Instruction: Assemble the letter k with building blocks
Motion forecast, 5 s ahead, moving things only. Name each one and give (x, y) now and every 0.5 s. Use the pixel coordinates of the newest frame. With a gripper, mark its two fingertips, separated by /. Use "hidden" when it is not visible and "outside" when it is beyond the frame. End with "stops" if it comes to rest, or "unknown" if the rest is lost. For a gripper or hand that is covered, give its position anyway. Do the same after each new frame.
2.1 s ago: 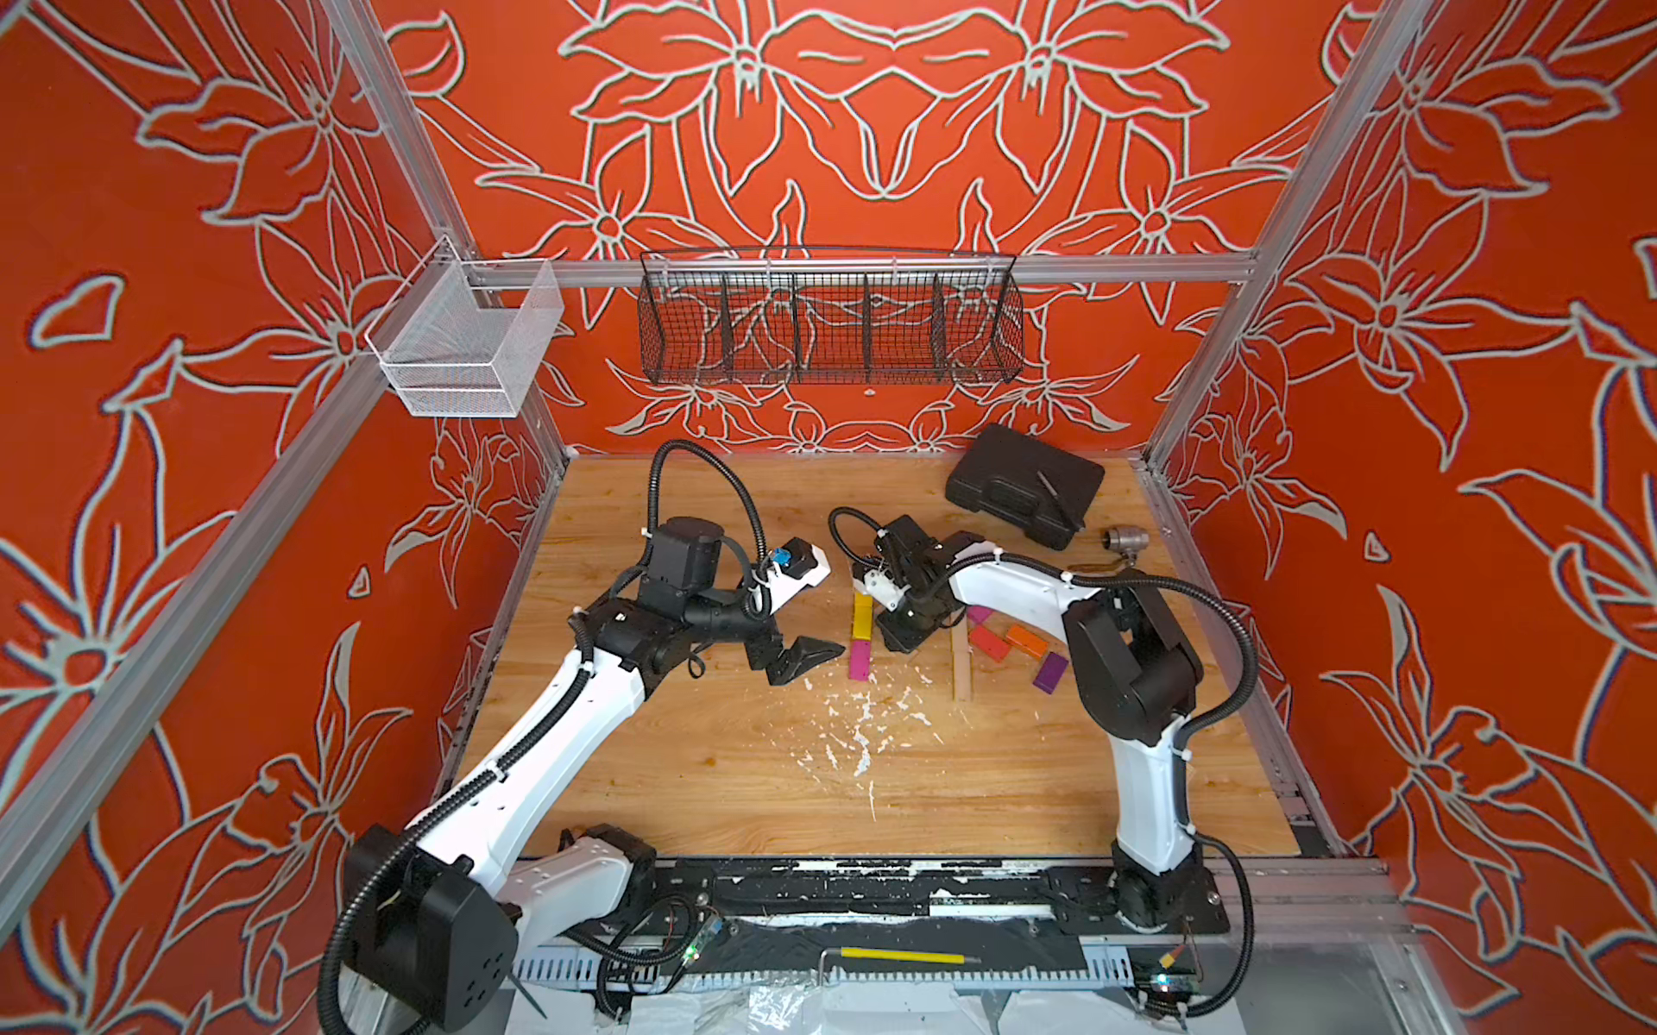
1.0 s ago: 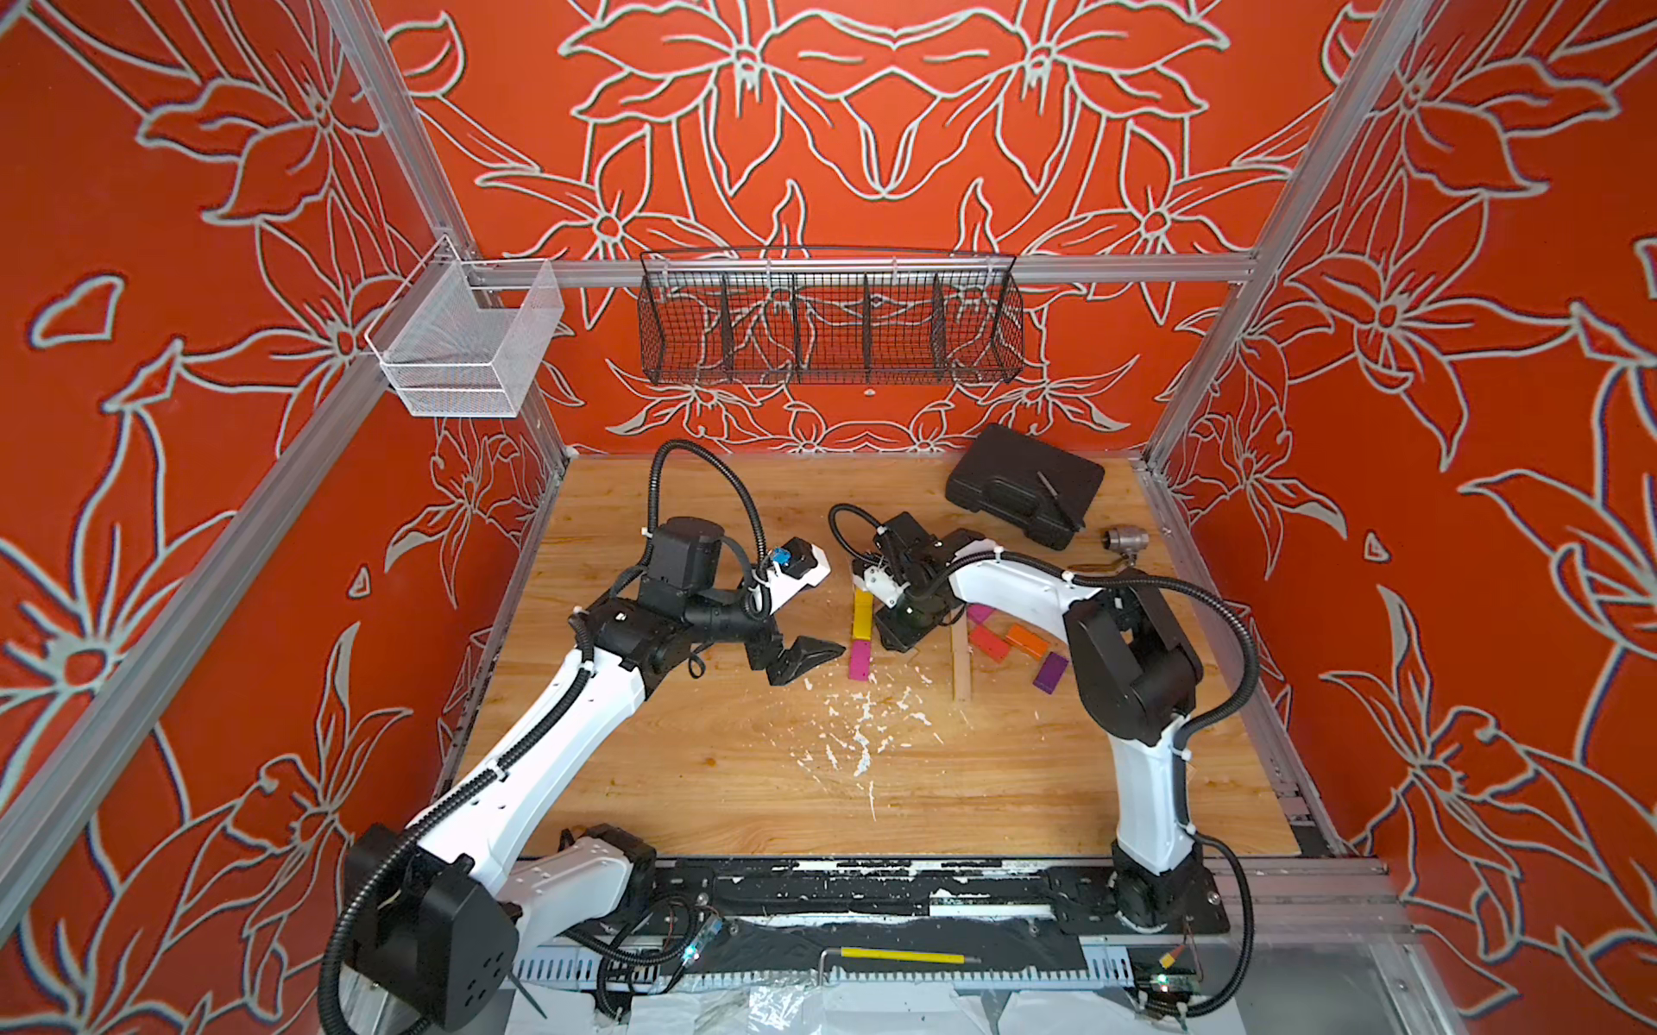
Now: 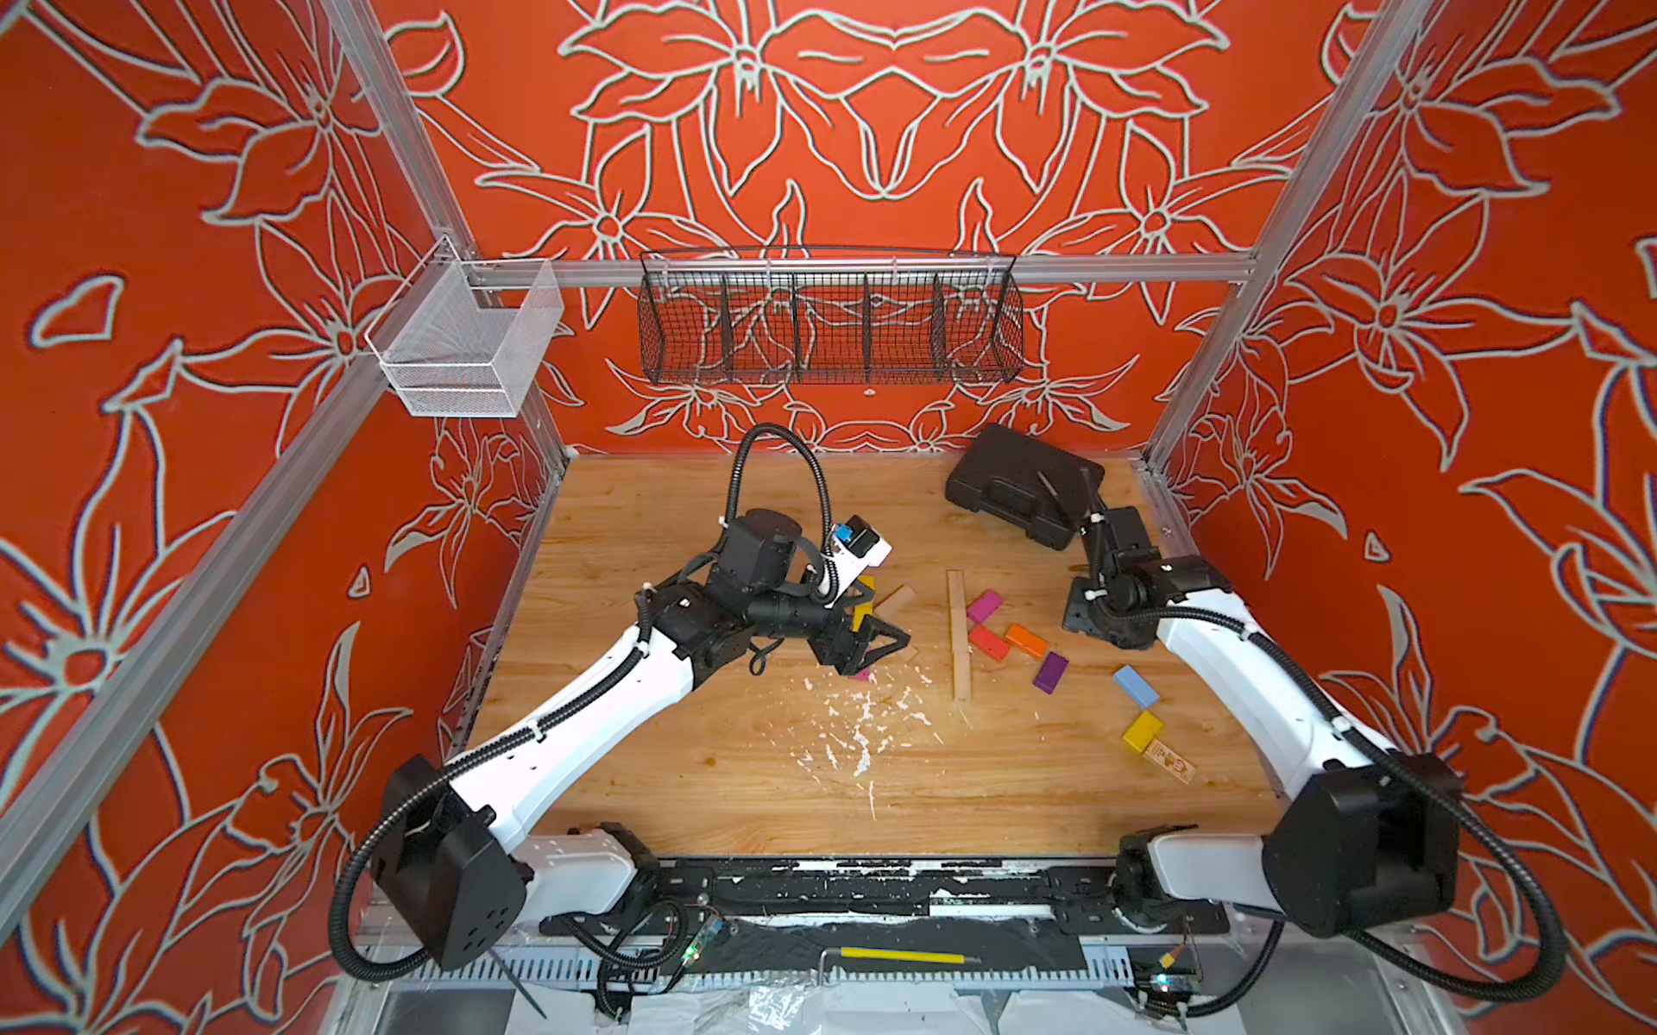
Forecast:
left gripper: (911, 642)/(875, 593) (913, 646)/(877, 599) (911, 649)/(875, 603) (908, 650)/(875, 603) (906, 655)/(875, 605) (904, 652)/(874, 606) (863, 634)/(843, 617) (794, 624)/(782, 635) (768, 640)/(757, 652) stops
right gripper: (1067, 629)/(1082, 611) (1036, 647)/(1051, 627) (1024, 651)/(1038, 629) (1020, 645)/(1038, 629) (1021, 646)/(1036, 631) (1025, 637)/(1040, 621) (981, 603)/(992, 586) (862, 591)/(873, 575) (770, 602)/(789, 593) (746, 605)/(766, 598) (760, 608)/(786, 600)

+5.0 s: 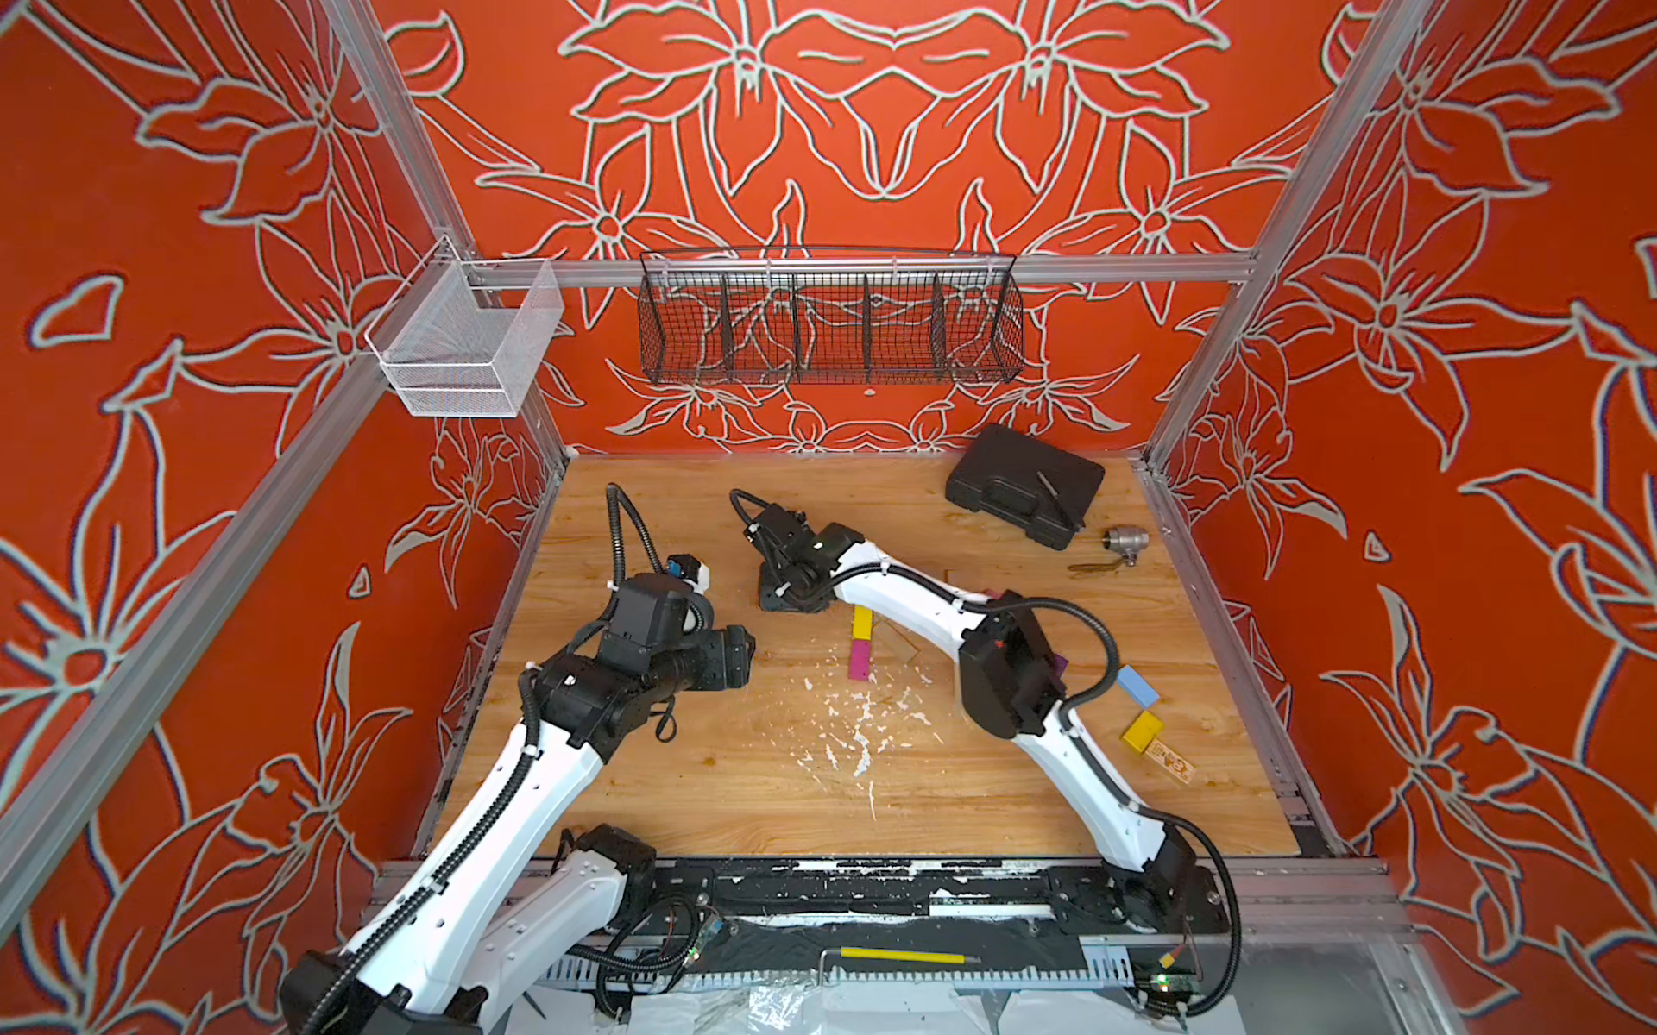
purple block: (1049, 670) (1049, 670) hidden hidden hidden hidden (1049, 670) (1049, 670) (1049, 672) (1035, 654) (945, 625)
left gripper: (756, 639)/(746, 652) (769, 613)/(761, 587) (782, 592)/(742, 587) (784, 590)/(743, 590) (784, 592)/(745, 592) (786, 588)/(741, 590) (804, 604)/(758, 601) (870, 687)/(845, 650) (888, 730)/(872, 668) (888, 711)/(867, 642) (857, 655)/(840, 638)
right gripper: (761, 608)/(787, 600) (906, 587)/(896, 554) (984, 689)/(958, 651) (1005, 712)/(976, 670) (1006, 712)/(978, 670) (1013, 695)/(994, 656) (1024, 673)/(1023, 646) (1040, 664)/(1061, 670) (1035, 664)/(1064, 677) (1021, 648)/(1048, 659) (932, 621)/(957, 631)

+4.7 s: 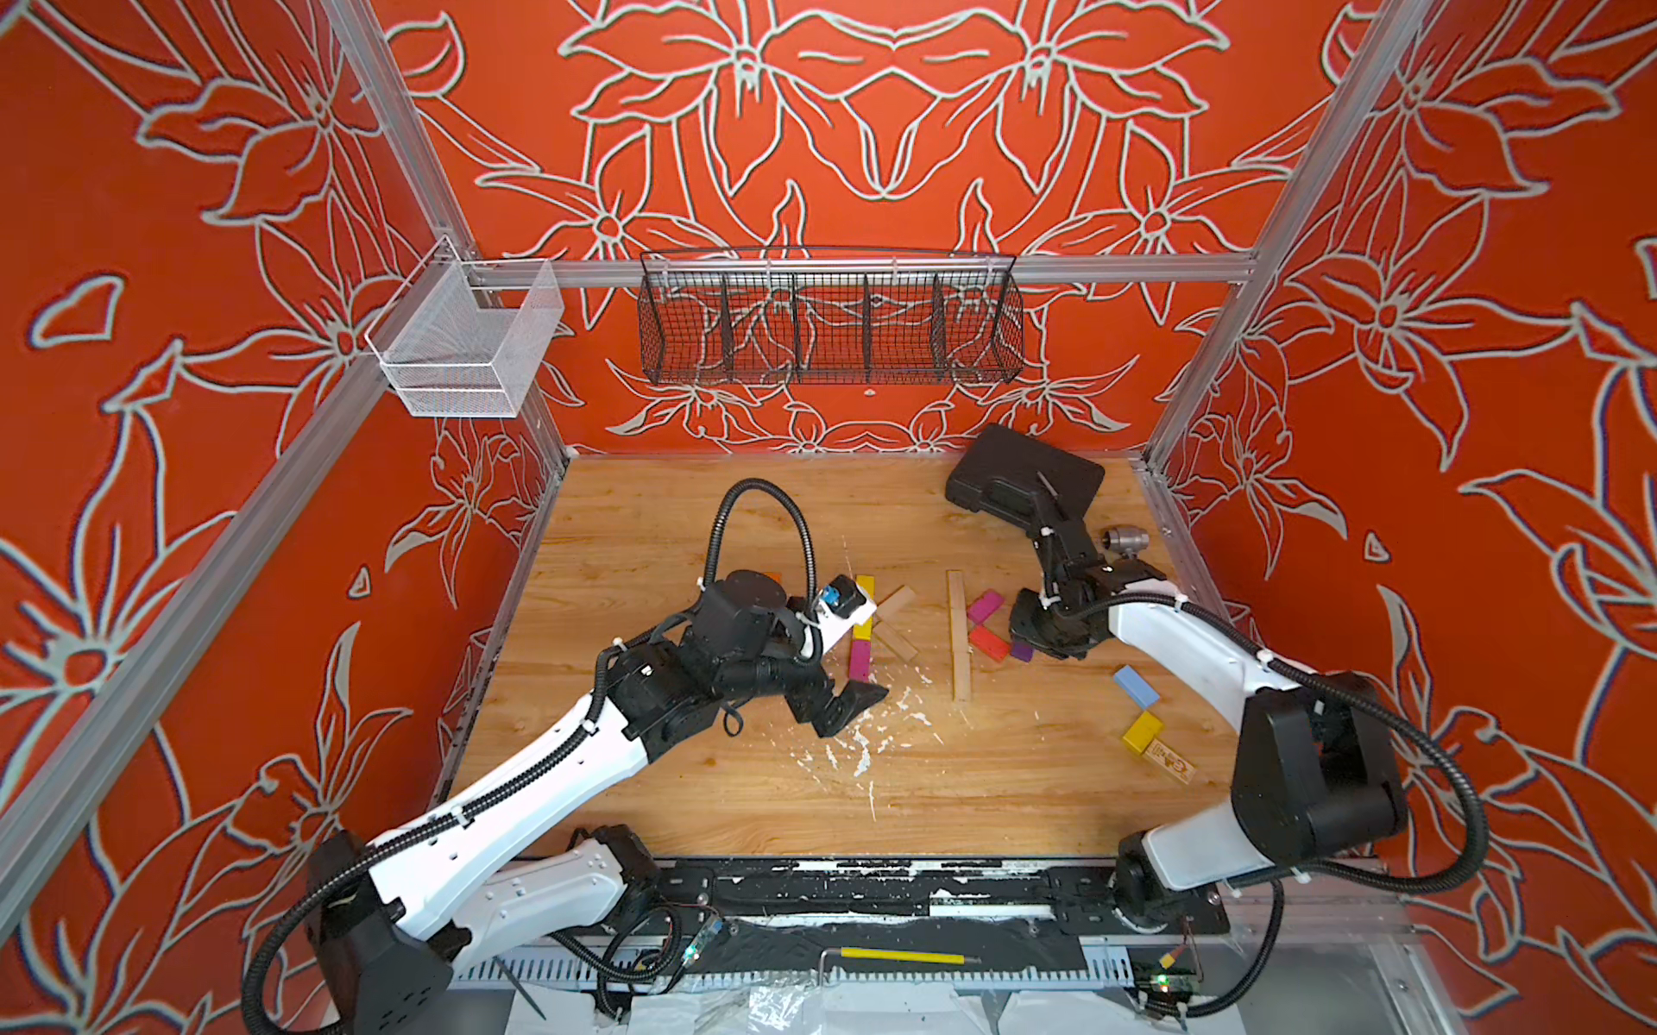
purple block: (1025, 642) (891, 613) (813, 637) hidden hidden hidden hidden (782, 642) (772, 639) (763, 630) (761, 626)
left gripper: (888, 691)/(862, 624) (836, 631)/(826, 647) (796, 655)/(785, 649) (785, 662)/(770, 653) (789, 662)/(768, 658) (793, 661)/(766, 661) (798, 653)/(762, 653) (803, 644)/(759, 644) (786, 641)/(758, 641) (776, 633)/(750, 633) (774, 629)/(748, 629)
right gripper: (1012, 637)/(1038, 647) (878, 611)/(904, 621) (802, 632)/(828, 642) (810, 638)/(824, 637) (861, 636)/(857, 618) (908, 641)/(889, 609) (945, 678)/(921, 642) (981, 714)/(953, 675) stops

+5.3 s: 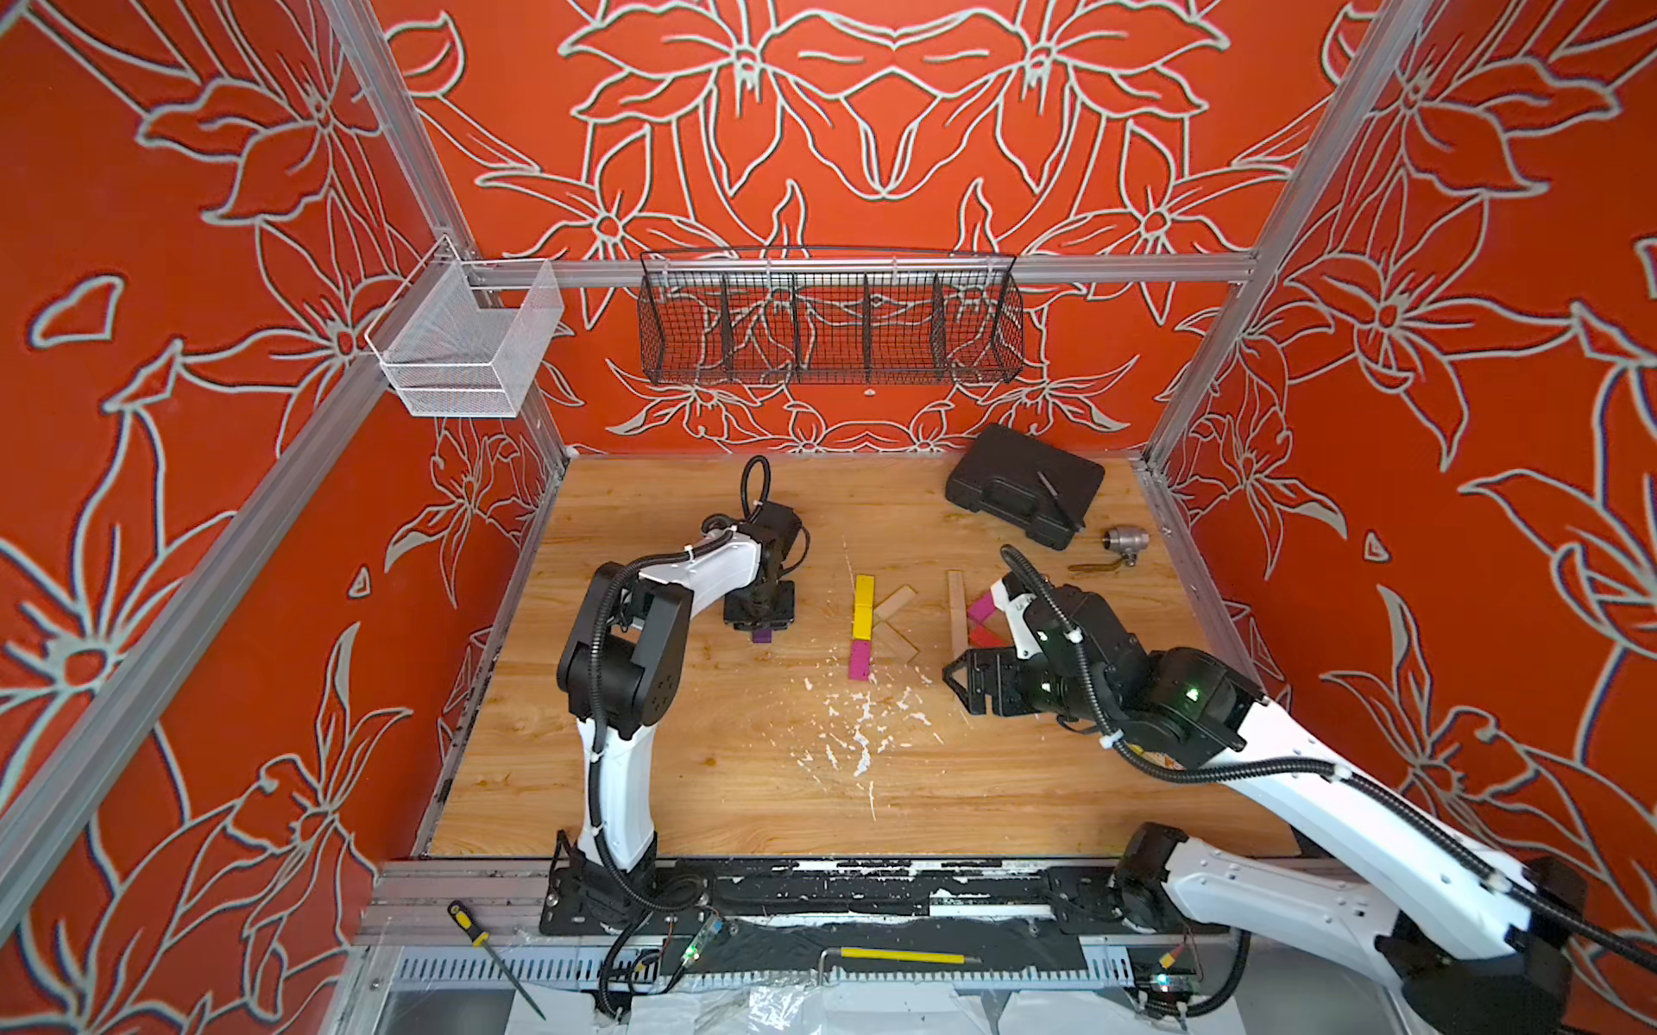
left gripper: (774, 629)/(748, 629) (777, 626)/(748, 626) (778, 626)/(747, 626) (783, 625)/(742, 626) (792, 624)/(733, 626) (825, 576)/(797, 568) (848, 599)/(822, 571) (869, 640)/(837, 590) (886, 673)/(850, 605) (885, 684)/(855, 613) (883, 709)/(863, 635)
right gripper: (971, 712)/(942, 673) (971, 712)/(942, 673) (971, 712)/(942, 673) (970, 708)/(944, 669) (968, 699)/(948, 660) (1029, 655)/(1034, 617) (1053, 650)/(1075, 635) (1068, 654)/(1105, 669) (1084, 655)/(1134, 693) (1101, 653)/(1146, 682) (1103, 665)/(1134, 679)

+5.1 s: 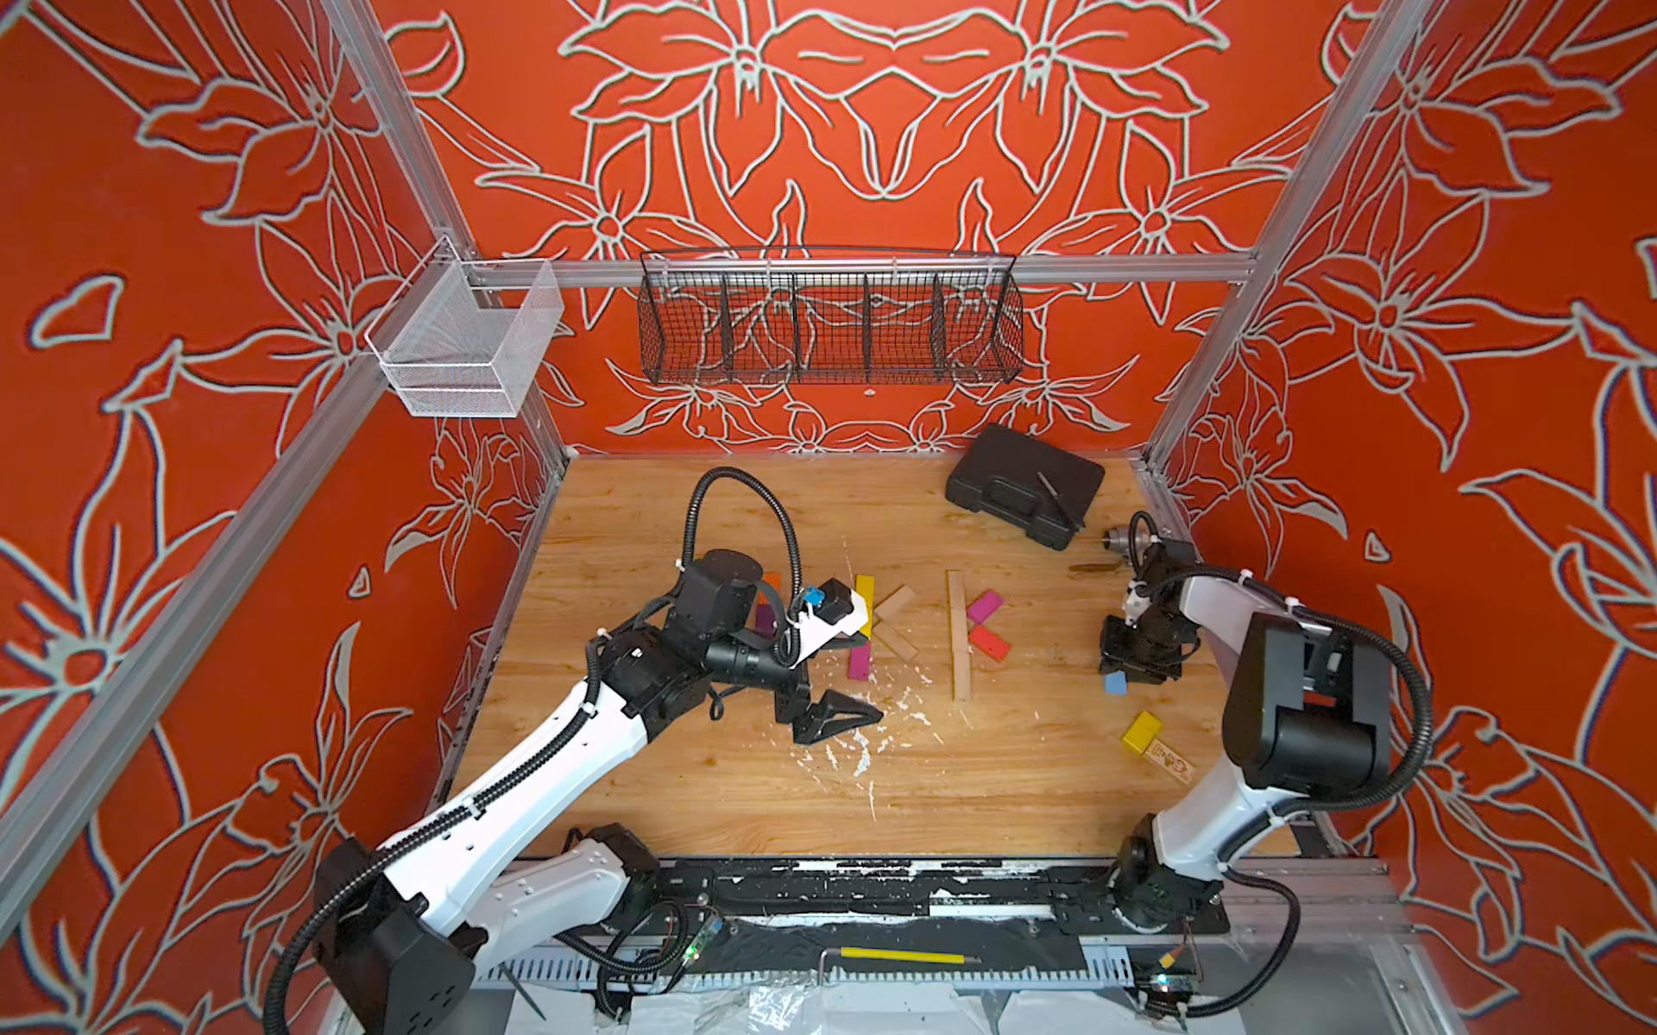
light blue block: (1116, 675) (1100, 652) (960, 632) (843, 648) (789, 666) stops
left gripper: (883, 714)/(865, 639) (878, 678)/(844, 611) (806, 586)/(779, 569) (763, 558)/(754, 550) (742, 555)/(734, 544) (740, 559)/(730, 545) (743, 568)/(729, 554) (767, 603)/(737, 595) (791, 637)/(745, 635) (810, 666)/(752, 668) (808, 671)/(759, 671)
right gripper: (1103, 668)/(1131, 678) (1087, 644)/(1116, 655) (949, 624)/(973, 638) (830, 644)/(856, 654) (779, 661)/(807, 666) (783, 659)/(812, 663) (797, 661)/(822, 662) (844, 682)/(853, 670) (891, 703)/(884, 679) (930, 719)/(910, 685) (933, 716)/(912, 680)

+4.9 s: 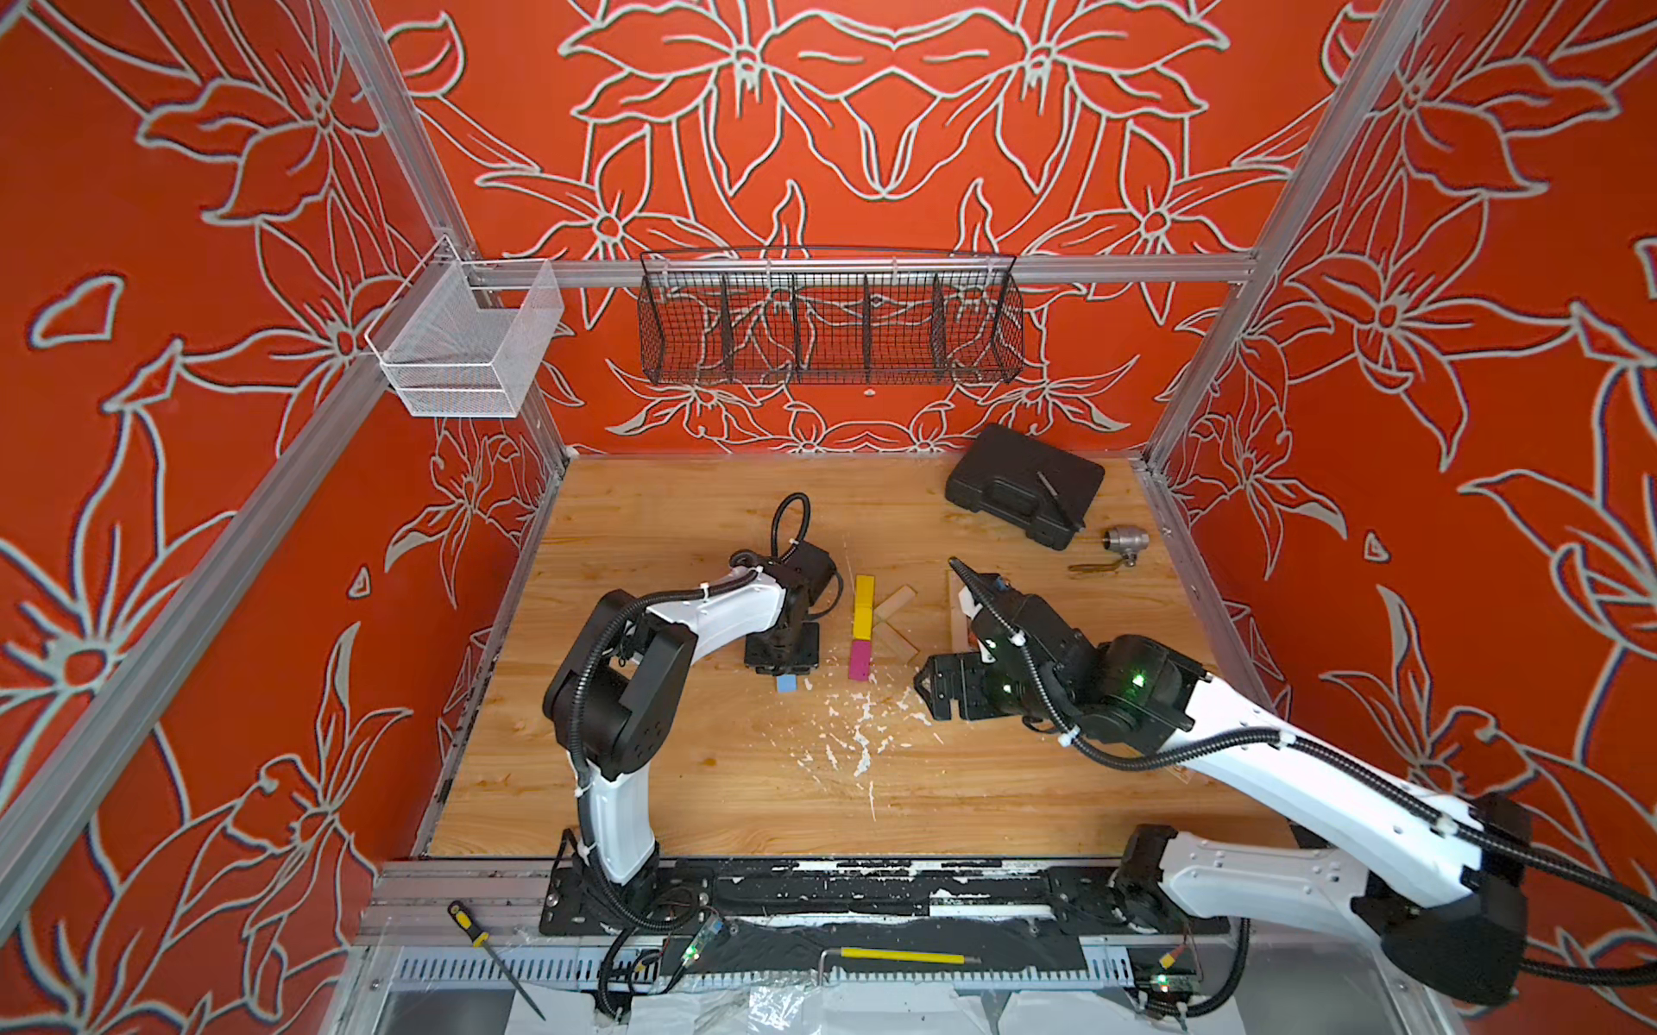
left gripper: (810, 670)/(759, 670) (797, 672)/(763, 672) (782, 668)/(751, 668) (777, 668)/(748, 668) (777, 668)/(748, 668) (779, 666)/(745, 666) stops

